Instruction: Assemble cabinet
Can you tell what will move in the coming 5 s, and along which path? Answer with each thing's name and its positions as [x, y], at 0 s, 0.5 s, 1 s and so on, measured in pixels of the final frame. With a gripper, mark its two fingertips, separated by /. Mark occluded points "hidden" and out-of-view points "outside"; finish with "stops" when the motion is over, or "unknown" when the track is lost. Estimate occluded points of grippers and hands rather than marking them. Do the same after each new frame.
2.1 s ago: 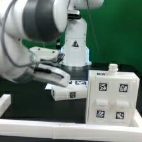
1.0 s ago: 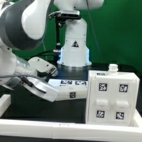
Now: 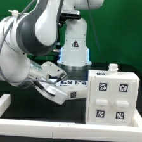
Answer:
white cabinet top block with markers: [71, 92] [68, 90] [52, 85] [38, 83] [47, 91] [46, 94] stops
gripper: [52, 87]/[63, 96] [52, 88]/[61, 95] [40, 70]/[53, 75] [36, 61]/[51, 64] [41, 70]/[58, 72] [40, 76]/[56, 79] [37, 75]/[58, 79] [22, 75]/[45, 79] [20, 76]/[43, 82] [33, 87]/[53, 95] [33, 88]/[53, 96]

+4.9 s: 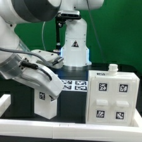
white cabinet top block with markers: [46, 94] [46, 94] [44, 92] [45, 92] [44, 92] [48, 77] [58, 55] [75, 48] [88, 43] [99, 45] [108, 48]
gripper: [33, 88]/[53, 96] [31, 89]/[49, 98] [32, 86]/[50, 97] [38, 84]/[55, 95] [40, 87]/[52, 95] [39, 80]/[52, 88] [58, 51]/[74, 54] [67, 47]/[86, 49] [82, 48]/[103, 49] [96, 49]/[118, 50] [101, 53]/[124, 55]

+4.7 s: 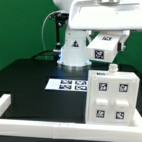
white cabinet top block with markers: [105, 45] [110, 50] [114, 55] [118, 59] [117, 62] [115, 64] [113, 65] [113, 65] [112, 65] [112, 65] [115, 65]
gripper: [96, 49]/[118, 50] [102, 54]/[125, 56] [105, 61]/[128, 62] [107, 64]/[130, 65] [103, 66]/[126, 67] [102, 69]/[125, 70] [98, 66]/[127, 69] [92, 64]/[124, 69] [97, 66]/[128, 69] [103, 66]/[122, 70] [109, 66]/[118, 70]

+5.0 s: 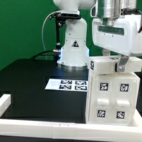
gripper: [109, 66]/[118, 70] [115, 65]/[112, 70] [118, 66]/[112, 70] [115, 63]/[113, 68] [112, 57]/[125, 59] [109, 55]/[138, 55] [108, 52]/[141, 51] [103, 53]/[133, 50] [109, 54]/[127, 50] [108, 66]/[117, 60] [106, 68]/[116, 64]

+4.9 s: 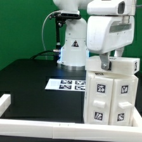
gripper: [107, 68]/[115, 64] [102, 68]/[120, 66] [100, 67]/[123, 68] [106, 65]/[120, 70] [111, 67]/[119, 72] [106, 57]/[133, 59] [101, 52]/[135, 51] [102, 51]/[133, 50] [112, 55]/[128, 51] [119, 62]/[114, 55] [120, 64]/[104, 56]

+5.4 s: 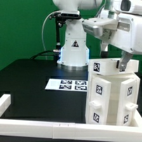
white cabinet top block with markers: [114, 67] [111, 66] [109, 66] [107, 66] [105, 67] [106, 68] [109, 67] [112, 67] [119, 68] [123, 69] [124, 70]
white cabinet body with two doors: [112, 99] [108, 99] [104, 98] [102, 99] [101, 99] [103, 100] [106, 101] [110, 101] [115, 101] [117, 101] [118, 101]
gripper: [119, 67]/[104, 58] [112, 65]/[108, 60] [98, 63]/[110, 61] [96, 62]/[118, 62] [95, 62]/[119, 65] [99, 61]/[119, 66] [105, 61]/[115, 67] [112, 62]/[114, 66] [127, 64]/[119, 67] [127, 62]/[124, 66] [122, 60]/[134, 62]

